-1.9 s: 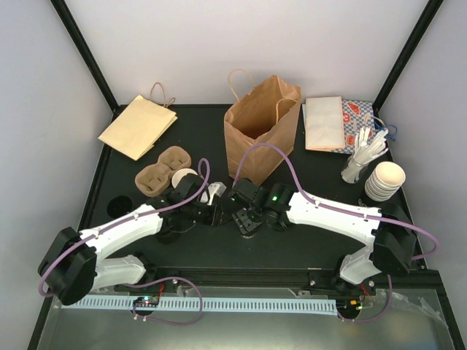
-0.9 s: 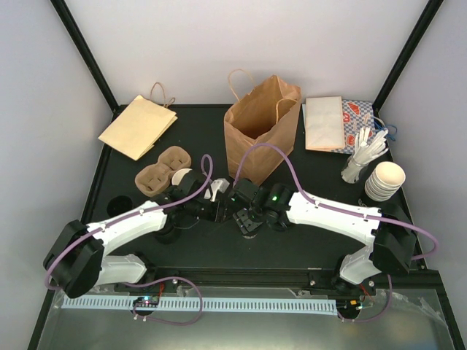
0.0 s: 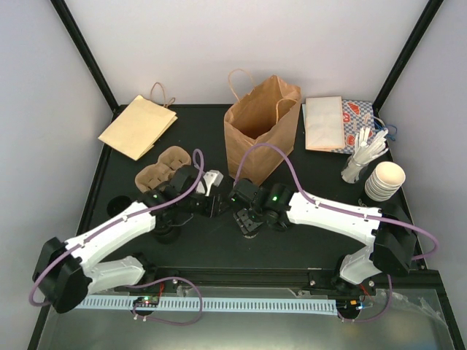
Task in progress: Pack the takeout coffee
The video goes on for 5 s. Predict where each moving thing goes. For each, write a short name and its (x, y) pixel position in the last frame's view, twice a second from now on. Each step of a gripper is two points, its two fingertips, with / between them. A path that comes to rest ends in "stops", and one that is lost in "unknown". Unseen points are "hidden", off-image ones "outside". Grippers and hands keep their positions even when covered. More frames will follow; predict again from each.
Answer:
brown paper bag: (261, 130) (261, 130) (261, 130) (259, 130) (256, 131) (253, 135) (252, 148) (251, 158) (248, 158) (251, 163) (253, 170)
black lidded coffee cup: (235, 204) (249, 203) (273, 193) (282, 184) (292, 175) (300, 168) (305, 164) (307, 161) (298, 155) (278, 164) (260, 173)
cardboard cup carrier: hidden hidden hidden hidden hidden (246, 146) (242, 158) (238, 167) (234, 161) (237, 167) (240, 174)
robot's left gripper: (224, 204)/(230, 206) (194, 175)/(214, 181) (187, 127)/(215, 132) (224, 98)/(244, 104) (237, 115)/(239, 116) (222, 112)/(222, 112) (225, 138)/(225, 138) (227, 138)/(227, 138) (223, 133)/(223, 134) (227, 140)/(227, 140) (233, 146)/(233, 146)
robot's right gripper: (240, 222)/(257, 210) (250, 215)/(267, 203) (265, 195)/(284, 185) (280, 193)/(300, 183) (294, 179)/(316, 169) (301, 173)/(324, 163) (304, 174)/(327, 164) (308, 168)/(331, 158) (299, 164)/(321, 152) (278, 166)/(298, 151) (259, 178)/(277, 164)

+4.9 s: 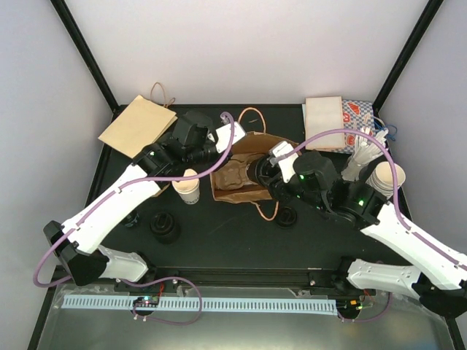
brown paper bag: (253, 168) (252, 179) (251, 188) (251, 193) (250, 199) (250, 209) (253, 213) (258, 214) (258, 217) stops
black lidded coffee cup: (261, 171) (256, 180) (250, 189) (248, 192) (246, 199) (249, 217) (253, 217) (252, 214) (252, 215) stops
cardboard cup carrier: (240, 172) (241, 180) (242, 185) (244, 186) (245, 188) (246, 192) (249, 197) (252, 200) hidden hidden hidden
robot's left gripper: (232, 143)/(232, 143) (231, 155)/(232, 155) (229, 160)/(229, 160) (230, 165)/(230, 166) (228, 166)/(228, 166) (229, 172)/(229, 173) (233, 187)/(233, 187) (236, 192)/(237, 192) (238, 195)/(238, 195) (238, 203)/(238, 203) (234, 205)/(234, 205)
robot's right gripper: (261, 177)/(279, 163) (255, 191)/(269, 175) (254, 205)/(264, 185) (252, 206)/(260, 185) (249, 213)/(254, 191) (250, 237)/(250, 216) (255, 233)/(257, 213) (252, 236)/(252, 216) (253, 239)/(252, 221) (253, 232)/(253, 214) (254, 228)/(254, 210)

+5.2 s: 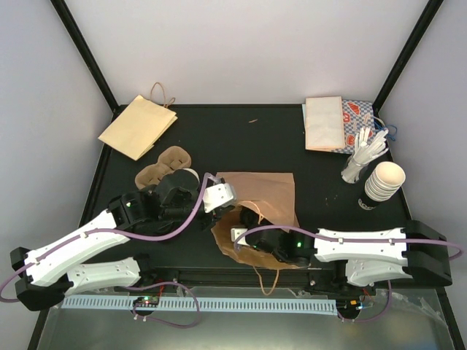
black lidded coffee cup: (250, 218) (252, 216) (255, 214) (252, 210) (246, 212) (246, 212) (241, 213) (237, 215) (233, 215) (231, 215) (229, 215)
robot's right gripper: (253, 228)/(252, 210) (253, 224)/(254, 206) (258, 223)/(259, 205) (256, 222)/(258, 203) (247, 223)/(247, 204) (248, 224)/(248, 206) (240, 224)/(241, 205) (237, 227)/(237, 208) (237, 227)/(237, 208) (235, 225)/(235, 207) (234, 224)/(233, 206)

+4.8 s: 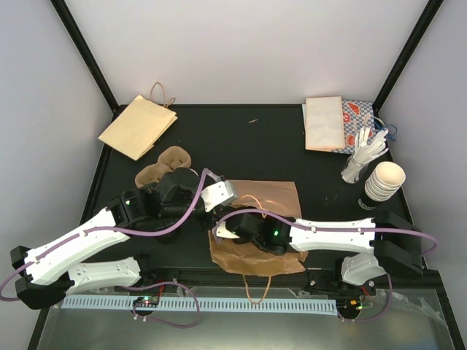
brown paper bag: (258, 227) (259, 225) (264, 216) (261, 202) (258, 189) (256, 175) (254, 175) (253, 175) (246, 178) (239, 181) (249, 176)
robot's left gripper: (235, 210)/(235, 210) (234, 208)/(234, 208) (238, 185)/(238, 185) (232, 157)/(237, 159) (208, 137)/(230, 150) (179, 137)/(205, 153) (177, 146)/(203, 162) (173, 150)/(200, 166) (175, 152)/(202, 167) stops
robot's right gripper: (234, 224)/(233, 206) (234, 223)/(233, 205) (237, 223)/(235, 203) (237, 213)/(234, 195) (235, 211)/(232, 193) (233, 206)/(230, 190) (232, 205)/(230, 190) (231, 205)/(229, 190) (222, 210)/(221, 193) (219, 211)/(218, 194) (228, 203)/(227, 186)

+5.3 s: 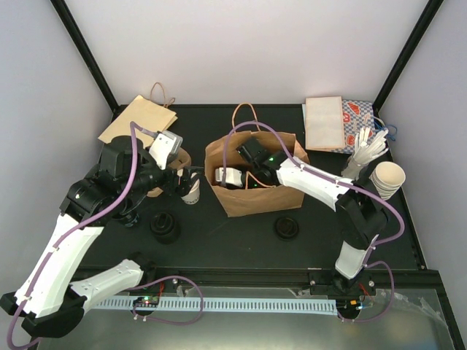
brown paper bag: (256, 173) (263, 173) (266, 176) (265, 178) (264, 178) (265, 178) (265, 178) (265, 178) (265, 178) (265, 170) (264, 155)
robot's left gripper: (177, 156)/(203, 170) (177, 156)/(203, 171) (180, 160)/(205, 174) (190, 160)/(213, 175) (194, 154)/(217, 167) (198, 147)/(221, 162) (202, 129)/(226, 143) (220, 141)/(239, 156) (233, 144)/(246, 156) (248, 137)/(249, 137) (246, 117)/(246, 117)
robot's right gripper: (230, 202)/(229, 185) (237, 206)/(237, 180) (239, 207)/(241, 182) (236, 202)/(240, 177) (234, 190)/(244, 165) (241, 163)/(261, 139) (260, 145)/(290, 129) (287, 133)/(323, 124) (299, 153)/(334, 144) (298, 156)/(333, 146) (303, 156)/(338, 148)

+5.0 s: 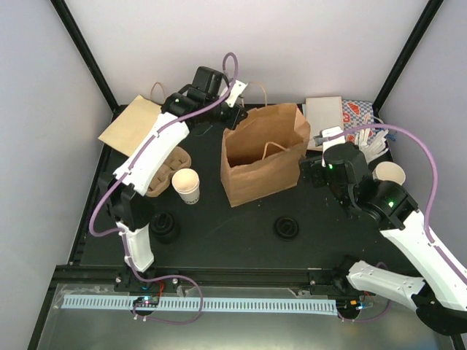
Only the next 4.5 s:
brown paper bag: (264, 154) (260, 143) (257, 136) stops
robot's left gripper: (245, 115)/(245, 115) (224, 98)/(232, 100) (205, 87)/(230, 96) (164, 127)/(194, 134) (154, 173)/(183, 172) (161, 190)/(185, 187) (169, 192)/(185, 188) (171, 189)/(179, 186) (173, 185)/(177, 183) (174, 184)/(175, 184)
robot's right gripper: (303, 157)/(338, 148) (307, 157)/(342, 149) (305, 158)/(340, 150) (299, 164)/(333, 160) (286, 185)/(315, 181) (278, 195)/(306, 193) (278, 194)/(306, 192) stops

